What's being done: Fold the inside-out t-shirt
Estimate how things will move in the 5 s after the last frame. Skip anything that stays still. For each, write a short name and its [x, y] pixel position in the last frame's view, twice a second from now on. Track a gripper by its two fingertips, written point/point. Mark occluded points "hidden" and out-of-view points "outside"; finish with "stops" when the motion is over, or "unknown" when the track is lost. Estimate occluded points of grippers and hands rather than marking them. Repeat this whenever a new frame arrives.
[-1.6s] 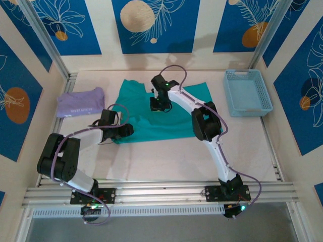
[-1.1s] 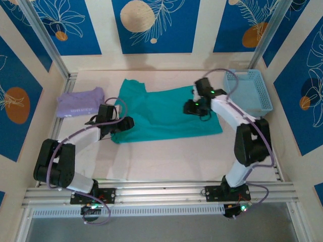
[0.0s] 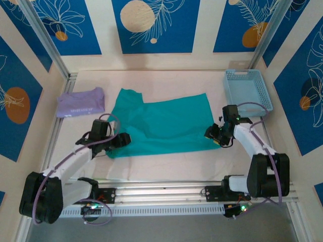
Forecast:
teal t-shirt: [159, 127] [159, 127] [159, 127] [159, 127] [159, 127] [159, 123] [161, 124] [163, 130] [164, 133] stops
robot's left gripper: [120, 143]/[129, 140] [116, 95]/[125, 91] [118, 90]/[127, 88] [124, 91]/[128, 91] [125, 91]/[125, 91] [120, 82]/[120, 82] [114, 96]/[114, 96] [115, 122]/[115, 122] [115, 142]/[117, 141] [123, 129]/[132, 126] [136, 124]/[144, 123]
robot's right gripper: [207, 136]/[214, 140] [201, 97]/[209, 100] [200, 92]/[208, 94] [201, 93]/[206, 95] [203, 93]/[203, 93] [204, 86]/[204, 86] [210, 96]/[210, 96] [216, 111]/[216, 111] [215, 124]/[220, 126] [175, 116]/[182, 115] [179, 117]/[187, 116]

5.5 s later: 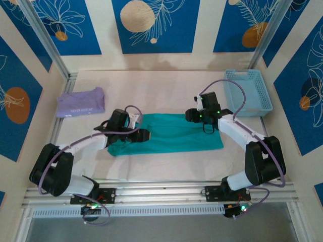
teal t-shirt: [164, 133] [165, 134] [165, 136] [165, 137] [166, 138] [166, 138] [166, 138] [161, 136] [146, 132] [149, 131] [155, 131]
robot's left gripper: [143, 136]/[150, 136] [143, 136]/[151, 136] [128, 127]/[138, 126] [125, 139]/[135, 138] [111, 135]/[125, 133] [112, 138]/[125, 135] [124, 136]/[129, 136] [120, 134]/[121, 134] [100, 113]/[100, 113] [155, 118]/[158, 119] [155, 126]/[167, 129]
robot's right gripper: [188, 115]/[195, 115] [191, 117]/[199, 117] [194, 118]/[204, 119] [200, 128]/[206, 128] [199, 126]/[208, 126] [191, 125]/[201, 124] [189, 125]/[200, 124] [190, 127]/[201, 125] [192, 120]/[203, 120] [195, 122]/[206, 122] [189, 122]/[200, 123]

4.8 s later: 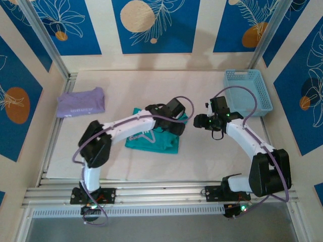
teal t-shirt: [155, 131] [155, 131] [159, 135] [159, 135] [156, 135] [152, 143] [152, 143] [152, 143] [153, 140] [154, 130] [154, 116]
robot's left gripper: [169, 124]/[179, 129] [165, 135]/[176, 138] [171, 132]/[181, 136] [150, 114]/[159, 113] [137, 131]/[146, 129] [131, 136]/[142, 134] [128, 121]/[138, 118] [137, 122]/[142, 121] [139, 121]/[139, 121] [138, 107]/[138, 107] [135, 82]/[135, 82]
robot's right gripper: [196, 123]/[207, 124] [183, 119]/[192, 122] [192, 120]/[201, 123] [169, 149]/[178, 151] [172, 129]/[181, 132] [166, 112]/[176, 113] [168, 123]/[179, 125] [167, 124]/[173, 125] [170, 121]/[170, 121] [169, 105]/[170, 105] [172, 77]/[172, 77]

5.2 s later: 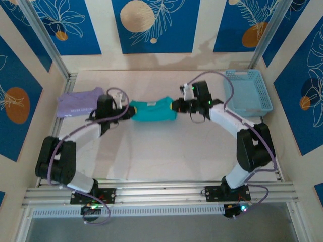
teal t-shirt: [154, 110] [154, 114] [153, 118] [153, 120] [154, 120] [155, 120] [139, 108] [119, 93] [97, 88] [87, 97] [83, 101]
robot's left gripper: [136, 109]/[136, 109] [135, 119]/[135, 119] [136, 112]/[139, 111] [129, 117]/[140, 115] [133, 121]/[142, 119] [144, 120]/[145, 120] [135, 112]/[135, 112] [113, 86]/[113, 86] [89, 79]/[90, 79] [67, 100]/[74, 100] [53, 100]/[72, 95]
robot's right gripper: [170, 106]/[171, 106] [170, 120]/[171, 120] [172, 112]/[176, 114] [173, 114]/[180, 116] [170, 125]/[175, 126] [170, 125]/[175, 126] [180, 115]/[188, 116] [181, 113]/[189, 114] [180, 113]/[188, 113] [180, 114]/[188, 114] [183, 114]/[197, 114]

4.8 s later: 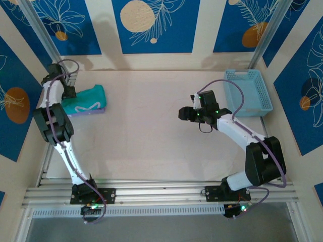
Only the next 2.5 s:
robot's left gripper: [54, 98]/[70, 96] [66, 109]/[83, 100] [82, 130]/[99, 125] [90, 122]/[108, 120] [92, 115]/[109, 114] [92, 115]/[110, 115]
robot's right gripper: [180, 114]/[189, 115] [190, 110]/[209, 110] [209, 123]/[227, 123] [209, 113]/[226, 114] [206, 113]/[222, 114] [206, 113]/[222, 114]

